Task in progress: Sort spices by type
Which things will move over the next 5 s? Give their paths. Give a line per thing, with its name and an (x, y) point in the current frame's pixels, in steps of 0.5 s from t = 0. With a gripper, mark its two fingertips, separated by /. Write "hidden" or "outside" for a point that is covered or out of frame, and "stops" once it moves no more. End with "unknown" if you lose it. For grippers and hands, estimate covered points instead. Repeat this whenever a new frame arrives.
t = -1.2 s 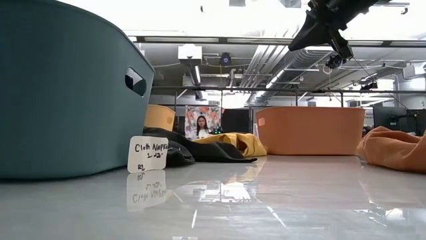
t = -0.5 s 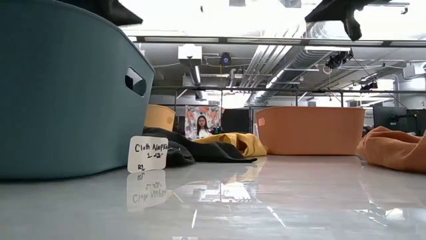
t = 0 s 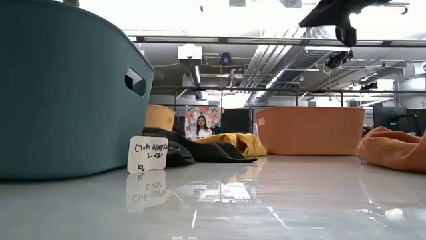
robot's left gripper: (126, 39)/(126, 39) (119, 50)/(119, 50) (119, 51)/(119, 51) (119, 51)/(119, 51) (114, 46)/(114, 45) (114, 46)/(114, 46) (114, 47)/(114, 47) (103, 47)/(103, 47) stops
robot's right gripper: (299, 26)/(299, 26) (321, 27)/(321, 27) (317, 31)/(317, 31) (323, 88)/(323, 88) (331, 75)/(331, 75) (333, 55)/(333, 56) (333, 62)/(333, 63) stops

